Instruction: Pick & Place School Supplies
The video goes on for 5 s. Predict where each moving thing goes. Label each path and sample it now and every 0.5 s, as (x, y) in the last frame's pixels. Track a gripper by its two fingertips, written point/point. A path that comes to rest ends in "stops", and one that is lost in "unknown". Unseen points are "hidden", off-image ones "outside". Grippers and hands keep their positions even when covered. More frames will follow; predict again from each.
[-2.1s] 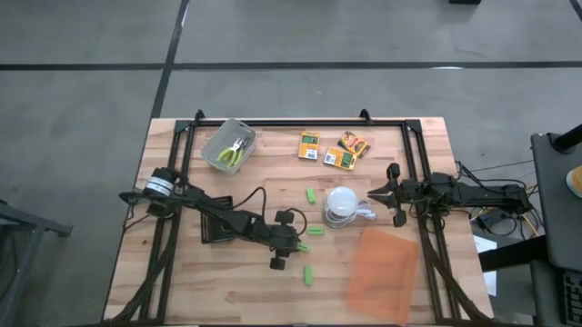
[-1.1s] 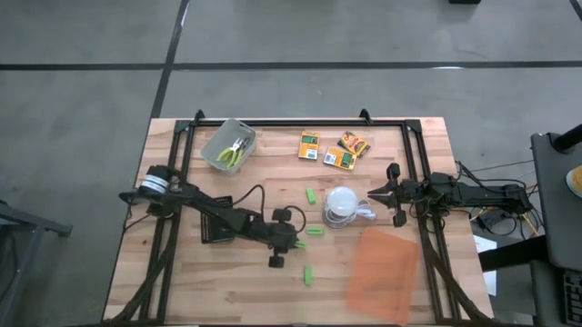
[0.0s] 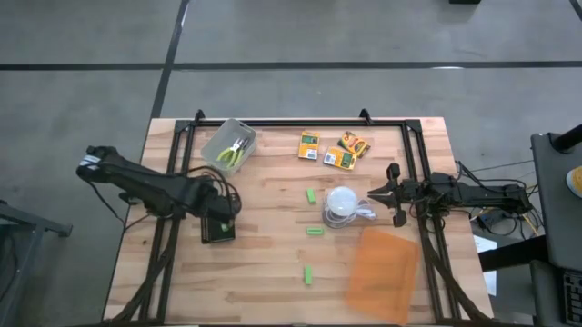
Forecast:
robot's left gripper: (211, 208)/(216, 207) (212, 216)/(217, 215) (214, 219)/(220, 218) (214, 222)/(222, 220) (216, 211)/(224, 210) (267, 199)/(271, 208) (264, 214)/(262, 226) (235, 205)/(232, 216) (219, 207)/(216, 217) stops

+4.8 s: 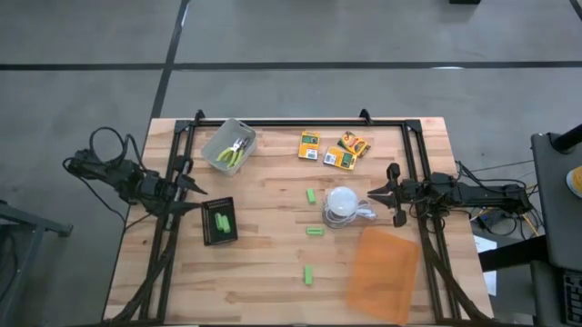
robot's right gripper: (367, 196)/(367, 194) (367, 196)/(367, 194) (374, 191)/(373, 189) (365, 179)/(365, 177) (331, 169)/(331, 168) (305, 174)/(307, 173) (300, 175)/(308, 172) (306, 188)/(314, 184) (305, 196)/(313, 192) stops

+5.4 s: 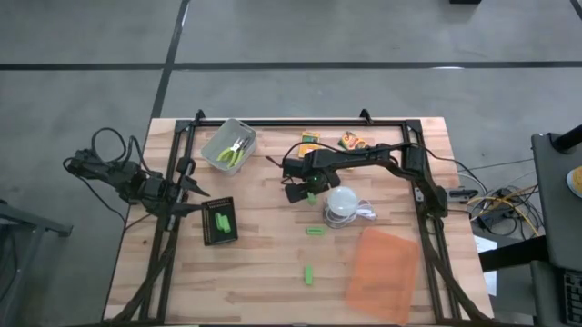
green eraser: (311, 195) (311, 195) (311, 196) (311, 196) hidden (296, 172) (294, 184) (298, 192) (296, 184) hidden hidden
robot's left gripper: (221, 205)/(218, 215) (221, 205)/(218, 215) (221, 205)/(218, 215) (221, 205)/(218, 215) (221, 205)/(218, 215) (222, 205)/(219, 216) (222, 206)/(219, 216) (220, 209)/(215, 219) (212, 199)/(206, 207) (220, 183)/(215, 186) (241, 188)/(240, 187)
robot's right gripper: (305, 196)/(314, 193) (308, 198)/(313, 196) (308, 198)/(312, 196) (303, 192)/(306, 189) (300, 173)/(302, 168) (289, 168)/(289, 162) (300, 198)/(297, 192) (299, 197)/(297, 192) (296, 187)/(295, 181) (309, 178)/(309, 172) (299, 189)/(299, 184)

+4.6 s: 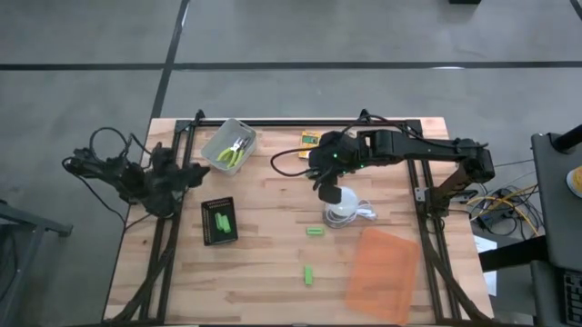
robot's left gripper: (223, 178)/(218, 179) (244, 186)/(243, 185) (251, 177)/(253, 176) (262, 165)/(264, 165) (274, 168)/(278, 170) (277, 172)/(281, 173) stops
robot's right gripper: (310, 179)/(310, 173) (295, 190)/(295, 184) (283, 178)/(284, 172) (282, 173)/(285, 168) (281, 176)/(283, 171) (280, 176)/(282, 171) (279, 182)/(280, 177) stops

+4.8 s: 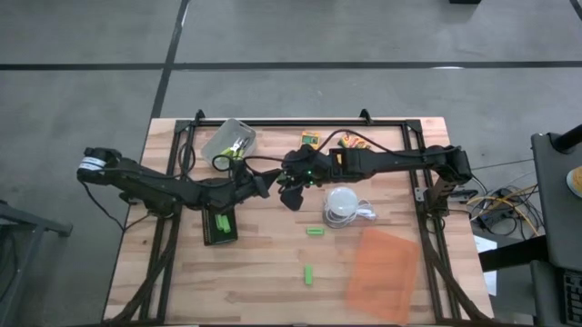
green eraser: (285, 173) (298, 190) (311, 208) (325, 225) stops
robot's left gripper: (280, 170)/(281, 171) (280, 170)/(280, 170) (280, 169)/(280, 169) (281, 171)/(281, 171) (276, 167)/(278, 169) (257, 151)/(258, 154) (260, 154)/(261, 157) stops
robot's right gripper: (278, 181)/(281, 174) (279, 184)/(283, 173) (284, 186)/(289, 175) (287, 194)/(291, 183) (298, 217)/(300, 207) (307, 227)/(308, 217) (316, 233)/(317, 223) (317, 225)/(318, 215) (313, 224)/(314, 213) (319, 228)/(320, 218) (322, 229)/(323, 220)

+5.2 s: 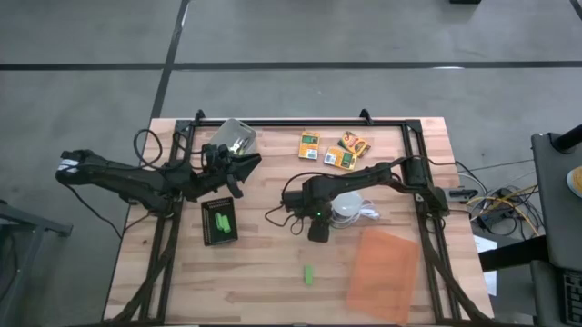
green eraser: (326, 223) (326, 223) hidden hidden hidden (281, 175) (275, 176) (274, 177) (273, 177) (269, 178) (267, 180)
robot's left gripper: (261, 155)/(262, 158) (261, 155)/(262, 158) (261, 155)/(262, 158) (260, 155)/(261, 158) (262, 164)/(263, 168) (271, 180)/(272, 184) (271, 181)/(272, 185) (271, 179)/(272, 183) (270, 176)/(272, 184) stops
robot's right gripper: (322, 227)/(323, 222) (322, 226)/(322, 224) (316, 220)/(316, 219) (303, 195)/(303, 193) (301, 164)/(301, 162) (280, 174)/(280, 172) (273, 178)/(273, 176) (274, 177)/(273, 175) (274, 177)/(273, 175) (268, 177)/(268, 175) (268, 183)/(268, 181)

